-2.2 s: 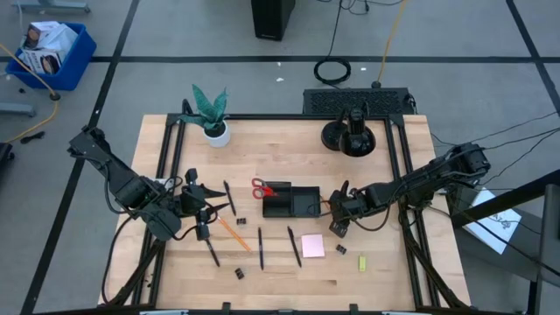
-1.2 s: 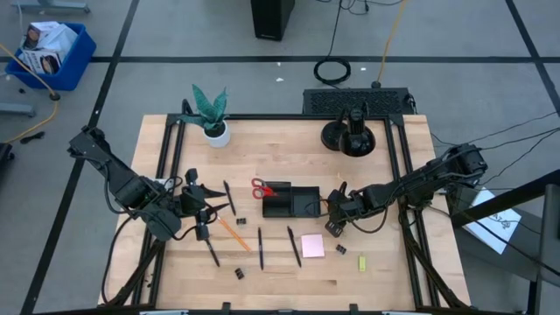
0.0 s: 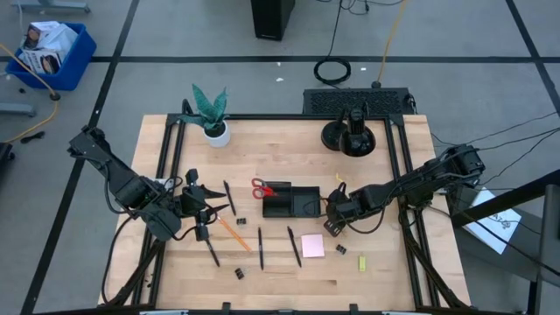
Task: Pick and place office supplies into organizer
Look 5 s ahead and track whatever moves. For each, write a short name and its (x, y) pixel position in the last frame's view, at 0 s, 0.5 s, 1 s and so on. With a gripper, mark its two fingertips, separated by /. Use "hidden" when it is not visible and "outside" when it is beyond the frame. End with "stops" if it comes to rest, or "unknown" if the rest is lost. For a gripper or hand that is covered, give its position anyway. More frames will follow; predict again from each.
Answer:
orange pencil: (333, 215) (333, 215) (333, 215) (333, 215) (334, 215) (336, 213) (338, 213) (338, 212) (339, 211) (340, 209) (341, 206)
robot's right gripper: (343, 220)/(349, 214) (343, 220)/(349, 215) (348, 218)/(353, 213) (344, 217)/(350, 212) (350, 215)/(356, 210) (355, 212)/(362, 208) (353, 212)/(359, 206) (350, 213)/(355, 208) (350, 213)/(353, 210) (350, 212)/(350, 211) (351, 208)/(352, 207)

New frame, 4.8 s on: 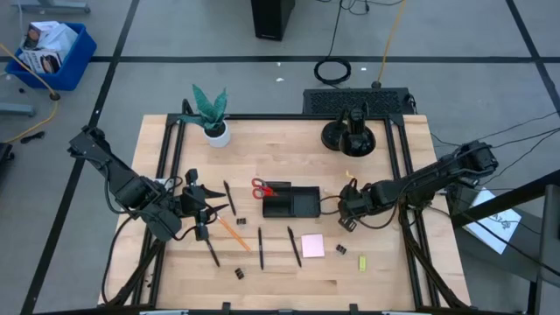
orange pencil: (340, 208) (343, 203) (342, 199) (331, 197) (318, 196) (312, 192) (309, 188) (304, 187) (301, 186) (302, 182) (303, 178)
robot's right gripper: (349, 210)/(350, 209) (352, 207)/(352, 206) (350, 206)/(351, 205) (339, 206)/(339, 205) (321, 205)/(321, 204) (315, 197)/(315, 196) (310, 191)/(310, 190) (302, 192)/(302, 190) (299, 189)/(300, 187) (304, 184)/(304, 182) (302, 181)/(302, 179)

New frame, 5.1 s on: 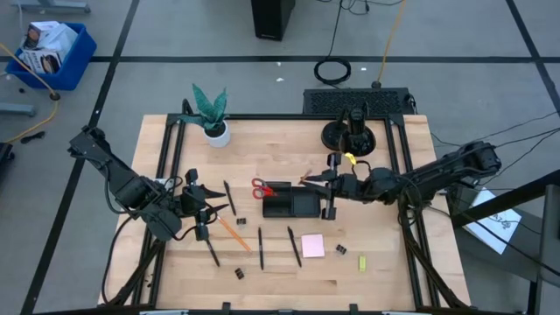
orange pencil: (304, 178) (297, 174) (291, 170) (285, 170) (282, 173) (280, 176) (278, 177) (277, 179) (276, 181) stops
robot's right gripper: (300, 180)/(300, 179) (288, 181)/(289, 179) (286, 174)/(286, 173) (283, 174)/(283, 173) (280, 178)/(281, 177) (279, 180)/(279, 179) (278, 182)/(279, 181) (278, 184)/(278, 183) (278, 186)/(279, 185) (279, 188)/(279, 187) (279, 192)/(279, 191)

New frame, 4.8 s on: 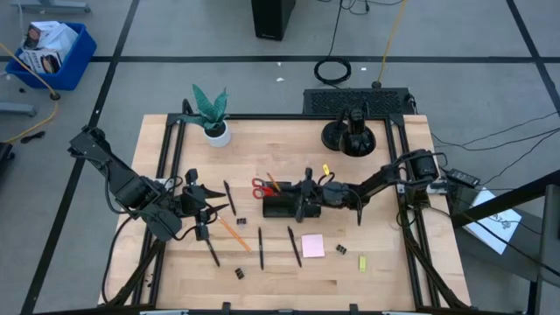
orange pencil: (275, 183) (275, 185) (275, 186) (275, 186) (274, 188) (272, 194) stops
robot's left gripper: (228, 195)/(230, 204) (228, 195)/(230, 204) (228, 195)/(230, 204) (228, 195)/(230, 204) (228, 195)/(230, 204) (228, 195)/(230, 204) (228, 196)/(230, 205) (228, 197)/(230, 206) (228, 201)/(229, 210) (229, 209)/(230, 217) (233, 221)/(237, 227)
robot's right gripper: (279, 191)/(279, 190) (279, 192)/(279, 191) (279, 192)/(279, 191) (279, 192)/(279, 191) (278, 194)/(279, 190) (278, 194)/(279, 190) (281, 191)/(282, 185) (290, 203)/(290, 195) (300, 223)/(299, 214) (309, 233)/(307, 225) (310, 233)/(308, 224)

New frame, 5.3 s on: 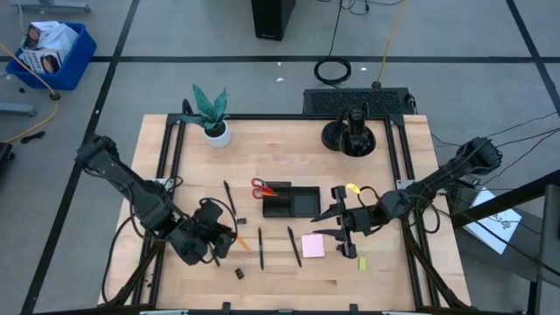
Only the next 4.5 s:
robot's left gripper: (233, 232)/(238, 236) (239, 246)/(244, 249) (241, 254)/(247, 254) (244, 244)/(249, 245) (230, 239)/(236, 238) (232, 235)/(239, 233) (245, 237)/(252, 236) (245, 235)/(251, 233) (234, 234)/(240, 229) (230, 237)/(236, 233)
robot's right gripper: (313, 231)/(311, 222) (326, 240)/(324, 231) (348, 255)/(344, 246) (354, 259)/(349, 250) stops

